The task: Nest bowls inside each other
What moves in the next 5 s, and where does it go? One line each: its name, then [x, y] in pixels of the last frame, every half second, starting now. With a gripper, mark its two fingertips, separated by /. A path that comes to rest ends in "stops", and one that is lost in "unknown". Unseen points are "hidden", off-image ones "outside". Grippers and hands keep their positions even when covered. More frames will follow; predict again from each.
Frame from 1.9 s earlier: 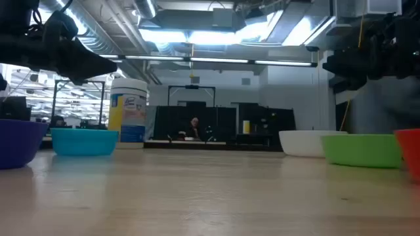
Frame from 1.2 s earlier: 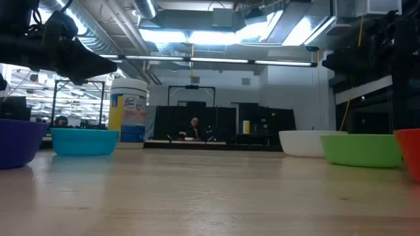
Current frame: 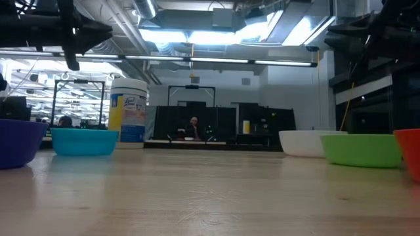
robot's left gripper: [115, 35]/[115, 30] [122, 39]/[122, 34] [152, 20]/[154, 12] [167, 27]/[169, 20] [172, 33]/[174, 25] [173, 33]/[175, 25] [173, 32]/[174, 23] [173, 34]/[174, 26] stops
robot's right gripper: [327, 27]/[324, 38] outside/[327, 6] [313, 51]/[315, 57] [365, 67]/[367, 74] [360, 100]/[363, 108] [369, 117]/[373, 125] [371, 125]/[376, 132] [362, 119]/[368, 125] [367, 123]/[373, 130] [365, 134]/[372, 140] [367, 142]/[371, 145]

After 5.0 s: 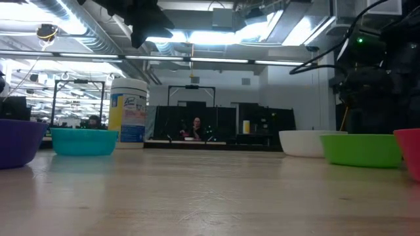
green bowl: [362, 151] [347, 140] [332, 130] [318, 123] [311, 128] hidden hidden hidden hidden hidden hidden
robot's left gripper: [173, 36]/[173, 28] [173, 35]/[173, 27] [173, 35]/[173, 27] [173, 35]/[174, 27] [173, 35]/[174, 27] [173, 35]/[174, 27] [173, 36]/[174, 28] [173, 39]/[174, 31] [178, 46]/[179, 39] stops
robot's right gripper: [367, 142]/[371, 145] [311, 88]/[311, 88] [335, 107]/[335, 107] [331, 120]/[331, 120] [325, 126]/[325, 126] [320, 124]/[330, 127] [288, 65]/[291, 73] [359, 45]/[358, 65] [419, 72]/[418, 94] outside outside

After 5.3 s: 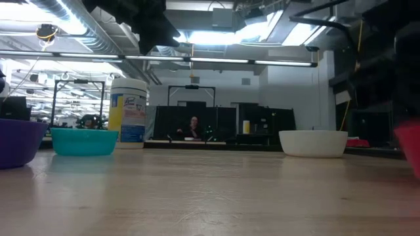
red bowl: [413, 147] [306, 73] [284, 89] [308, 108] [312, 120] [310, 126] [310, 128] hidden hidden hidden hidden
robot's left gripper: [178, 44]/[179, 36] [179, 43]/[179, 35] [181, 40]/[181, 32] [181, 40]/[181, 32] [181, 40]/[181, 32] [180, 40]/[181, 32] [180, 40]/[181, 32] [180, 40]/[181, 32] [158, 59]/[159, 51] [105, 79]/[106, 69] [97, 113]/[99, 105]
robot's right gripper: outside [310, 95]/[310, 96] [300, 95]/[300, 95] [325, 107]/[325, 107] [328, 119]/[328, 119] [323, 126]/[323, 126] [324, 126]/[324, 126] [316, 123]/[326, 127] [262, 47]/[264, 58] outside/[254, 12] outside/[251, 6]

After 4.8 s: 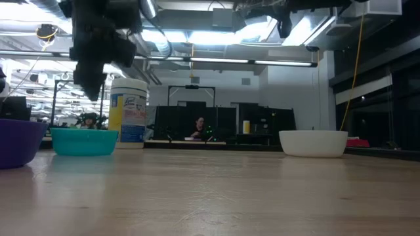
teal bowl: [84, 142] [93, 138] [102, 134] [134, 114] [196, 87] [231, 54] hidden hidden hidden hidden hidden
robot's left gripper: [94, 100]/[96, 91] [99, 132]/[101, 125] [94, 141]/[95, 138] [136, 97]/[136, 97] [197, 76]/[197, 76] [225, 30]/[225, 30] outside outside outside outside outside
robot's right gripper: outside/[252, 8] outside/[251, 5] outside/[251, 4] outside outside [276, 6]/[276, 15] outside outside outside outside outside

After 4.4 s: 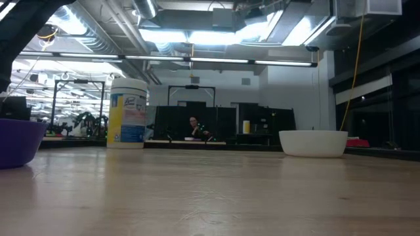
teal bowl: hidden hidden hidden [274, 24] [288, 71] [303, 117] [307, 122] [311, 127] [312, 131] [312, 134] [312, 134]
robot's left gripper: outside outside outside [219, 26]/[218, 15] [208, 48]/[208, 40] [209, 47]/[209, 40] [209, 47]/[209, 40] [209, 47]/[209, 39] [209, 46]/[209, 38] [196, 35]/[195, 26] [138, 6]/outside
robot's right gripper: outside outside outside [289, 40]/[289, 40] [297, 93]/[297, 93] [295, 107]/[295, 107] [301, 111]/[301, 111] [303, 122]/[303, 122] [298, 119]/[304, 123] [247, 27]/[250, 44] outside

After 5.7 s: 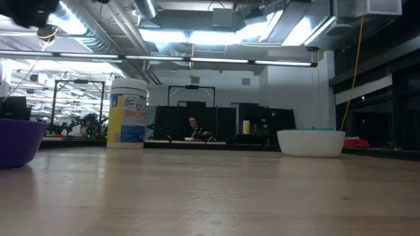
robot's left gripper: [21, 20]/outside [2, 65]/[17, 46] outside outside [2, 84]/[22, 71] outside outside outside outside outside outside

